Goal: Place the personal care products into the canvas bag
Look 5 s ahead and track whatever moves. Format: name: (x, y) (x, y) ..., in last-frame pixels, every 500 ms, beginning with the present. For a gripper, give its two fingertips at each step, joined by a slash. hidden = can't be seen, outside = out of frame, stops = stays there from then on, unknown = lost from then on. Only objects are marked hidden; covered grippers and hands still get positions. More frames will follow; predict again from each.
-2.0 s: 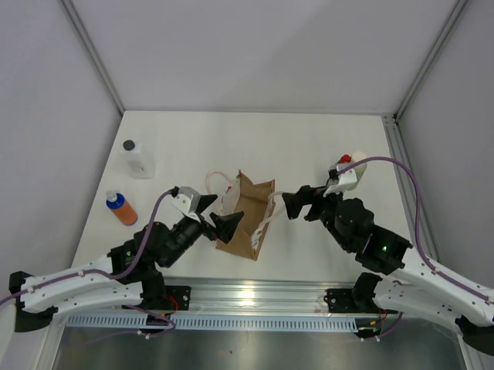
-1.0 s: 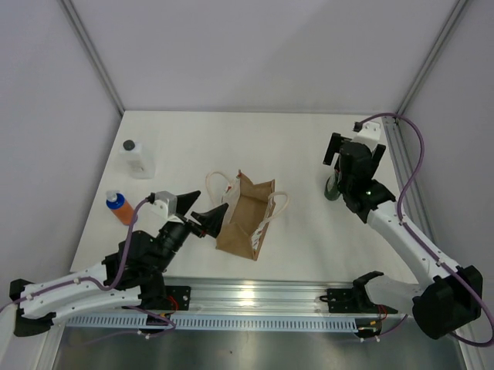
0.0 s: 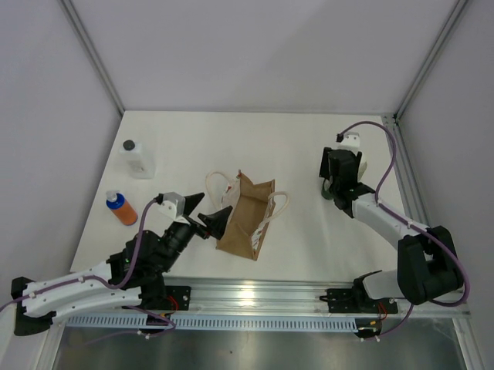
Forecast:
green dish soap bottle with red cap: (333, 179) (328, 177) (324, 177) (322, 174) (320, 166) (271, 148) (255, 180) (252, 186) (251, 187) (251, 190) (251, 193)
robot's left gripper: (205, 193)/(231, 206) (205, 192)/(231, 205) (205, 192)/(231, 205) (204, 192)/(231, 205) (197, 192)/(223, 202) (194, 191)/(221, 200) stops
robot's right gripper: (328, 164)/(346, 166) (318, 164)/(339, 165) (317, 166)/(331, 166) (319, 168)/(332, 169) (313, 153)/(327, 152) (259, 133)/(273, 126) (241, 169)/(251, 161) (237, 177)/(246, 169) (236, 180)/(245, 171) stops

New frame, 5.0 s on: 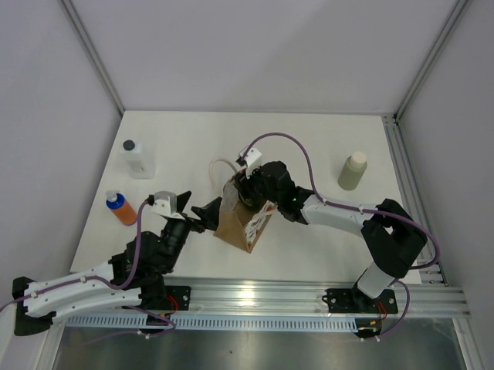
pale green bottle with cream cap: (352, 171) (352, 171) (352, 171) (352, 171) hidden hidden (352, 171) (352, 171) (334, 155) (289, 147) (251, 160)
robot's right gripper: (236, 183)/(245, 175) (237, 182)/(247, 174) (240, 175)/(252, 166) (266, 137)/(294, 130) (337, 137)/(364, 147) (344, 159)/(370, 168) (344, 167)/(368, 176) (346, 165)/(364, 171) (332, 163)/(351, 167) (271, 135)/(293, 129) (238, 162)/(257, 151)

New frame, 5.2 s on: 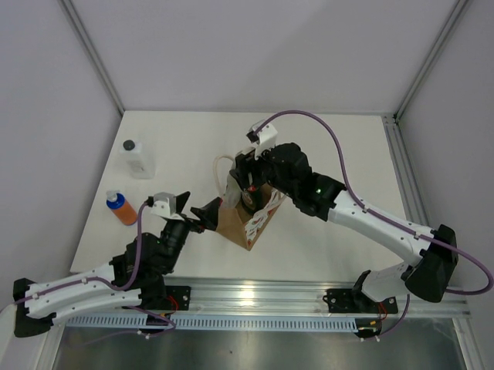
pale green bottle with cream cap: (242, 170) (239, 190) (239, 199) (240, 205) (239, 206) (241, 207) (242, 209) stops
robot's left gripper: (189, 191)/(218, 197) (188, 192)/(216, 197) (187, 192)/(215, 196) (186, 192)/(215, 196) (187, 192)/(216, 196) (187, 192)/(215, 196) (186, 192)/(215, 196) (191, 193)/(219, 197) (149, 175)/(178, 161) (98, 195)/(119, 173) (97, 206)/(115, 182)
robot's right gripper: (233, 170)/(251, 158) (228, 189)/(245, 177) (228, 202)/(245, 190) (226, 202)/(243, 191) (224, 202)/(241, 191) (223, 203)/(241, 192) (221, 200)/(240, 189) (246, 175)/(268, 165) (276, 201)/(296, 192) (268, 208)/(288, 199) (268, 207)/(288, 198)

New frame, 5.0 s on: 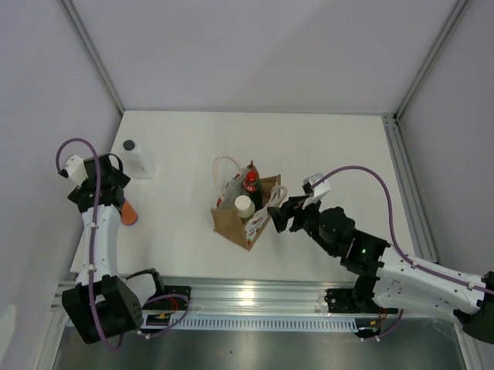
orange and blue spray bottle: (121, 208) (121, 208) (135, 207) (157, 204) (178, 202) (186, 202) (188, 175) (218, 177) (235, 180) (235, 181) hidden
robot's left gripper: (97, 206)/(115, 182) (107, 215)/(122, 193) (111, 208)/(120, 194) (138, 196)/(152, 186) (168, 196)/(184, 191) (177, 195)/(194, 192) (174, 167)/(193, 165) (212, 164)/(231, 167) (228, 158)/(247, 163) (228, 168)/(245, 173) (229, 180)/(246, 185)

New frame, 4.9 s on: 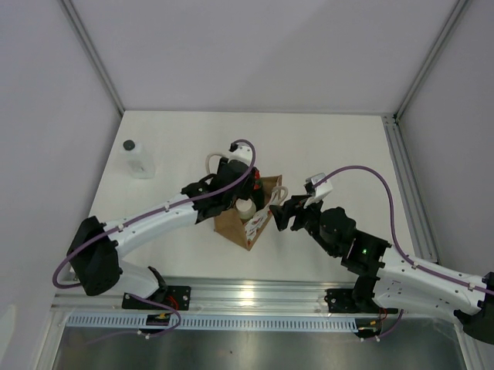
robot's left gripper: (229, 178)/(246, 183) (227, 186)/(244, 190) (222, 185)/(242, 189) (221, 159)/(252, 163) (194, 150)/(225, 151) (206, 162)/(217, 163) (230, 166)/(231, 166) (225, 164)/(238, 166) (182, 133)/(214, 129) (135, 142)/(159, 125) (125, 169)/(143, 149)

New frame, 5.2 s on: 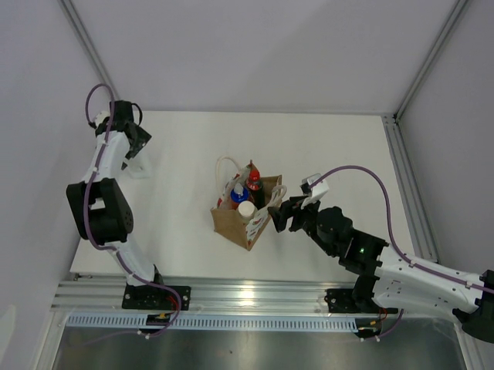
white bottle with dark cap: (137, 160) (137, 160) (144, 162) (161, 165) (172, 181) (177, 197) (186, 195) (206, 188) (248, 180) (256, 182) (262, 184)
robot's left gripper: (125, 165)/(142, 146) (121, 158)/(137, 138) (125, 158)/(137, 148) (133, 155)/(144, 149) (172, 185)/(186, 181) (172, 190)/(186, 186) (172, 186)/(188, 184) (196, 165)/(212, 167) (239, 161)/(254, 166) (257, 160)/(272, 165) (255, 161)/(269, 166)

